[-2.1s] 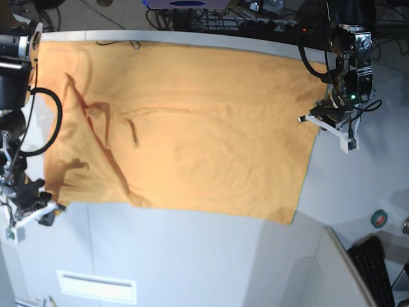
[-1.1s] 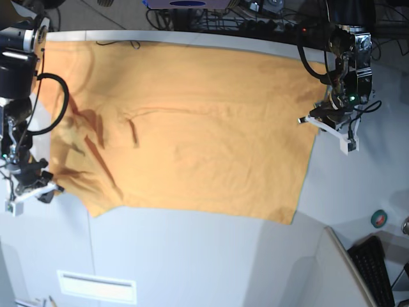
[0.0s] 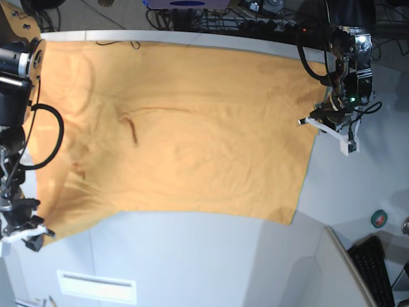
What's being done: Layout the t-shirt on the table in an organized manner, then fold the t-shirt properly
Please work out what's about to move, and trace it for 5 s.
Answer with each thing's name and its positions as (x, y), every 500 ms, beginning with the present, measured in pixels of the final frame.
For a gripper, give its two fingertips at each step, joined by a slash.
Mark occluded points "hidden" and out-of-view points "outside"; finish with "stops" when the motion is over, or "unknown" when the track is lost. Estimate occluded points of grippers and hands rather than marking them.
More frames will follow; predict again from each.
orange t-shirt: (173, 130) (173, 129) (174, 128) (174, 128) (174, 127) (173, 125) stops
robot's left gripper: (321, 130)/(321, 130) (320, 137)/(320, 137) (338, 186)/(312, 196) (308, 189)/(281, 194) (290, 187)/(289, 187) (293, 168)/(292, 168) (295, 139)/(294, 140) (330, 155)/(304, 162) (322, 191)/(299, 199) (316, 183)/(292, 191) (308, 183)/(292, 188)
robot's right gripper: (34, 253)/(33, 253) (38, 232)/(38, 232) (39, 229)/(38, 229) (39, 228)/(38, 227) (39, 224)/(38, 224) (39, 222)/(38, 221) (39, 220)/(39, 219) (39, 219)/(38, 219) (39, 220)/(38, 219) (39, 220)/(38, 219) (39, 216)/(39, 216)

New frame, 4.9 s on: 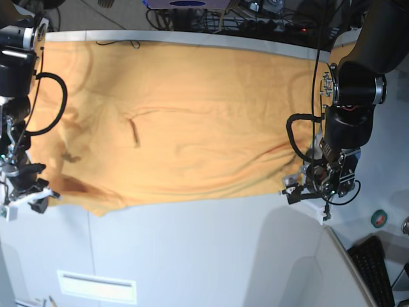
orange t-shirt: (172, 123) (172, 123) (173, 129) (173, 126) (173, 118) (174, 109) (173, 102) (173, 99) (173, 98) (173, 97) (175, 93)
robot's left gripper: (311, 183)/(288, 190) (299, 191)/(298, 191) (293, 229)/(293, 229) (286, 207)/(285, 207) (292, 182)/(291, 182) (289, 142)/(288, 142) (295, 125)/(294, 125) (302, 105)/(301, 105) (307, 106)/(306, 106) (310, 105)/(310, 105) (316, 96)/(316, 96)
robot's right gripper: (40, 215)/(39, 215) (40, 218)/(39, 217) (36, 246)/(35, 246) (37, 221)/(36, 221) (24, 192)/(24, 192) (22, 143)/(21, 143) (25, 112)/(24, 112) (28, 98)/(27, 98) (30, 86)/(29, 86) (45, 69)/(45, 69) (58, 64)/(58, 64)

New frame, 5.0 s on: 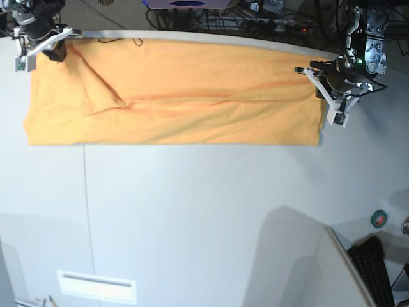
orange t-shirt: (175, 93) (176, 92) (176, 92) (178, 94) (180, 97) (176, 105) (172, 114) (169, 116) (168, 116) (168, 116) (177, 116)
robot's left gripper: (316, 96)/(316, 96) (348, 115)/(322, 112) (283, 125)/(282, 125) (286, 136)/(286, 136) (289, 120)/(289, 120) (301, 95)/(301, 95) (296, 127)/(296, 127) (288, 140)/(287, 140) (334, 134)/(305, 142) (314, 137)/(287, 143) (313, 137)/(311, 138)
robot's right gripper: (58, 64)/(58, 64) (38, 78)/(26, 74) (51, 146)/(51, 146) (30, 142)/(30, 142) (53, 126)/(53, 126) (51, 118)/(50, 118) (59, 130)/(58, 129) (41, 147)/(40, 147) (53, 147)/(53, 147) (62, 143)/(61, 143) (61, 139)/(61, 139)

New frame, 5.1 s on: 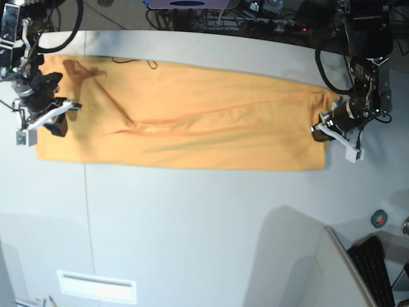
orange t-shirt: (180, 116) (184, 119) (160, 118) (156, 118) (155, 118) (154, 118) (153, 118) (153, 118) (154, 118) (155, 118) (165, 118)
robot's left gripper: (321, 138)/(320, 138) (310, 151)/(308, 151) (223, 142)/(221, 142) (205, 137)/(203, 137) (192, 139)/(190, 138) (193, 134)/(191, 134) (193, 135)/(188, 134) (173, 137)/(150, 129) (239, 147)/(239, 147) (254, 122)/(253, 122) (288, 144)/(288, 144)
robot's right gripper: (61, 139)/(61, 139) (62, 139)/(62, 139) (61, 142)/(61, 142) (61, 142)/(60, 142) (61, 142)/(60, 142) (60, 145)/(60, 145) (61, 145)/(60, 145) (61, 145)/(61, 145) (68, 149)/(67, 149) (71, 150)/(71, 150) (48, 130)/(40, 125)

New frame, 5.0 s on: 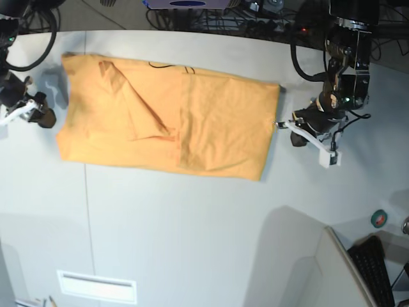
orange t-shirt: (166, 118) (166, 118) (160, 119) (145, 125) (142, 133) (156, 133) (167, 132) stops
robot's left gripper: (293, 144)/(293, 144) (316, 123)/(316, 123) (265, 132)/(265, 132) (251, 130)/(251, 130) (216, 141)/(216, 141) (212, 144)/(212, 144) (213, 146)/(213, 146) (214, 145)/(214, 145) (298, 127)/(298, 127) (311, 128)/(311, 128) (339, 115)/(339, 115)
robot's right gripper: (48, 130)/(41, 125) (69, 108)/(58, 102) (93, 115)/(81, 110) (69, 128)/(69, 127) (83, 153)/(82, 153) (141, 147)/(140, 147) (176, 135)/(175, 136) (187, 138)/(186, 139) (214, 138)/(193, 146) (224, 129)/(213, 137) (136, 155)/(136, 155)

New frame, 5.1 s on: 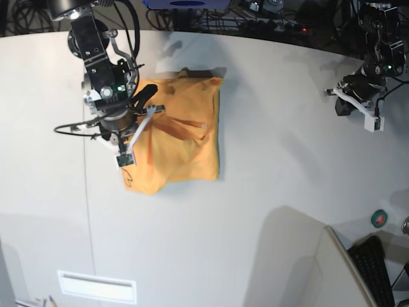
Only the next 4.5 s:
robot's left gripper: (338, 115)/(338, 115) (338, 115)/(338, 115) (338, 115)/(338, 115) (338, 116)/(338, 116) (338, 116)/(338, 116) (338, 116)/(338, 116) (338, 118)/(338, 118) (321, 116)/(321, 116) (242, 154)/(242, 154) (211, 138)/(211, 138)
robot's right gripper: (127, 144)/(127, 144) (162, 133)/(162, 133) (183, 170)/(183, 170) (185, 205)/(185, 205) (158, 161)/(158, 161) (199, 192)/(199, 192) (191, 181)/(191, 181) (205, 116)/(205, 116) (131, 177)/(131, 177) (141, 176)/(141, 176)

